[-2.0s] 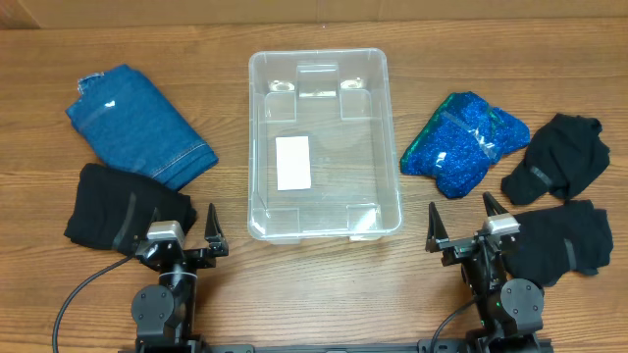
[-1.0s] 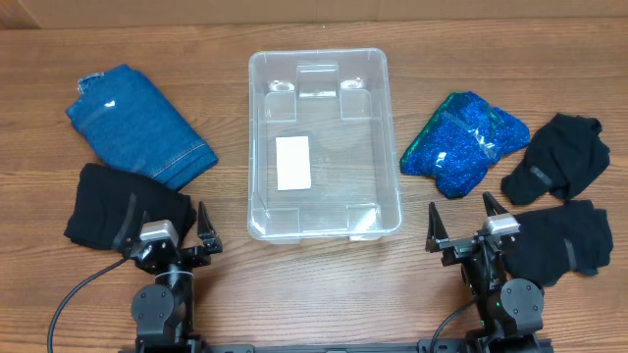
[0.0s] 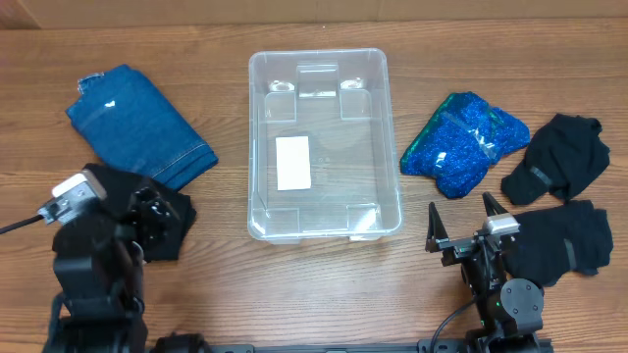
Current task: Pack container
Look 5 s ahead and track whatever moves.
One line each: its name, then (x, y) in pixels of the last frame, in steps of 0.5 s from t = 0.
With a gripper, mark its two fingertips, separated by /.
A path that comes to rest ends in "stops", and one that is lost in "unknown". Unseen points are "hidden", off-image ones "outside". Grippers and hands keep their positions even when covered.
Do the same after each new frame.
folded black garment with tape strip: (130, 212) (130, 212) (130, 212) (134, 209) (137, 206) (132, 182) (177, 148) (299, 162) (333, 172) (326, 167) (324, 185)
robot's left gripper: (92, 214)/(146, 181) (56, 260)/(83, 209) (84, 265)/(103, 221) (104, 242)/(116, 207) (130, 208)/(131, 206) (109, 196)/(110, 192) (174, 120)/(176, 117) (321, 154)/(321, 149) (313, 169)/(314, 165) (309, 164)/(310, 160) (316, 191)/(323, 146)

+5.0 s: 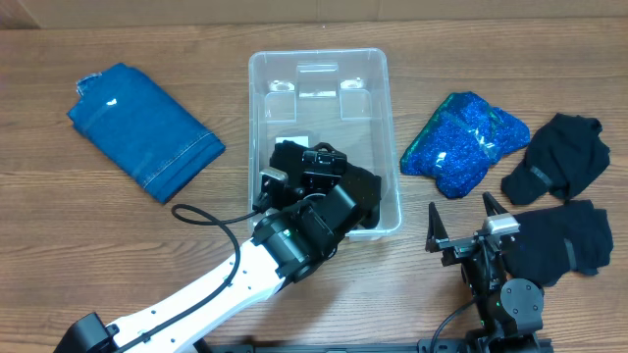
folded black garment with tape strip: (324, 185) (325, 187) (325, 188) (325, 188) (325, 188) (325, 188) (323, 189) (321, 198) stops
robot's left gripper: (316, 191)/(323, 146) (324, 142)/(326, 141) (319, 136)/(319, 136) (320, 184)/(320, 184) (302, 211)/(303, 211) (315, 196)/(315, 196) (309, 206)/(309, 206) (311, 218)/(311, 218) (144, 106)/(144, 106) (75, 203)/(94, 164) (107, 192)/(118, 159)

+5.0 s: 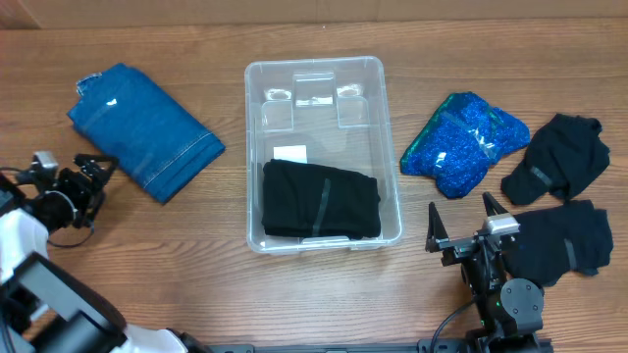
folded blue jeans: (145, 130) (145, 130) (149, 126) (154, 127) (154, 138) (147, 146) (162, 58) (300, 73) (307, 100) (310, 102) (355, 90)
robot's left gripper: (107, 192)/(118, 159) (136, 193)/(151, 158) (141, 173)/(150, 142) (161, 155)/(161, 153) (155, 176)/(156, 175) (152, 169)/(153, 168) (137, 45)/(139, 44) (343, 59)/(345, 59) (339, 88)/(341, 87) (345, 92)/(346, 92) (378, 94)/(380, 95)

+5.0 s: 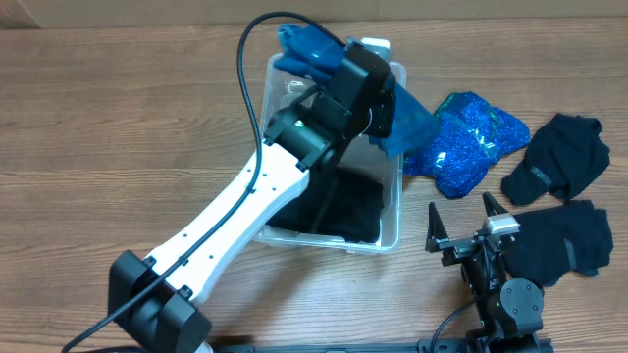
folded blue jeans: (355, 90) (333, 84) (326, 128) (345, 141) (343, 155) (339, 160) (339, 160) (339, 160) (339, 160) (336, 159) (334, 158)
robot's left gripper: (378, 94)/(380, 95) (337, 92)/(338, 93) (315, 134)/(315, 135) (340, 135)/(340, 137) (335, 126)/(346, 154) (328, 138)/(328, 138) (322, 165)/(322, 165) (290, 95)/(291, 95) (274, 103)/(274, 103) (264, 112)/(264, 112) (255, 84)/(255, 84)

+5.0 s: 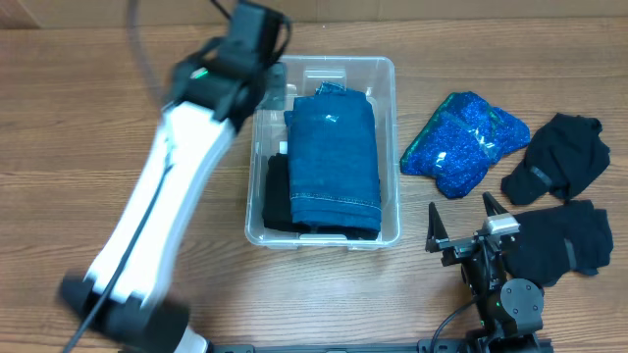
robot's left gripper: (255, 84)/(255, 84) (190, 152)/(200, 156) (178, 132)/(244, 162) (174, 186)/(234, 230) (166, 198)/(228, 240) stops
robot's right gripper: (434, 204)/(487, 194) (434, 204)/(487, 194) (434, 204)/(487, 194) (436, 201)/(484, 197) (421, 209)/(452, 204) (438, 188)/(488, 190) (456, 140)/(512, 141) (556, 157)/(598, 193) (577, 158)/(608, 198) (555, 152)/(582, 189) (548, 158)/(549, 159)

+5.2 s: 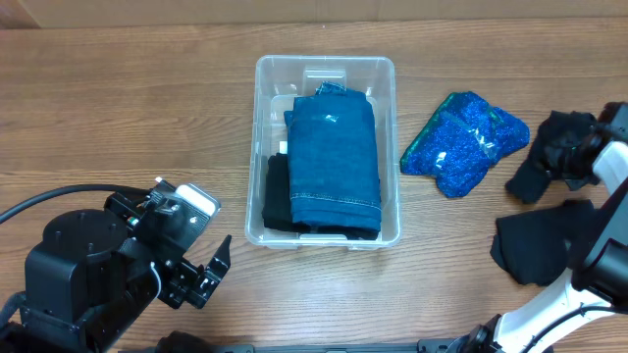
small bundled black garment: (555, 156) (596, 98) (399, 96) (311, 136) (288, 140) (287, 146) stops
robot's right gripper: (553, 161)/(554, 163) (599, 82)/(602, 84) (382, 87)/(384, 87) (302, 133)/(305, 132) (282, 134)/(285, 133) (270, 143)/(290, 141) (310, 116)/(311, 116) (277, 182)/(277, 182) (314, 109)/(314, 109) (281, 109)/(282, 109) (506, 65)/(507, 65)

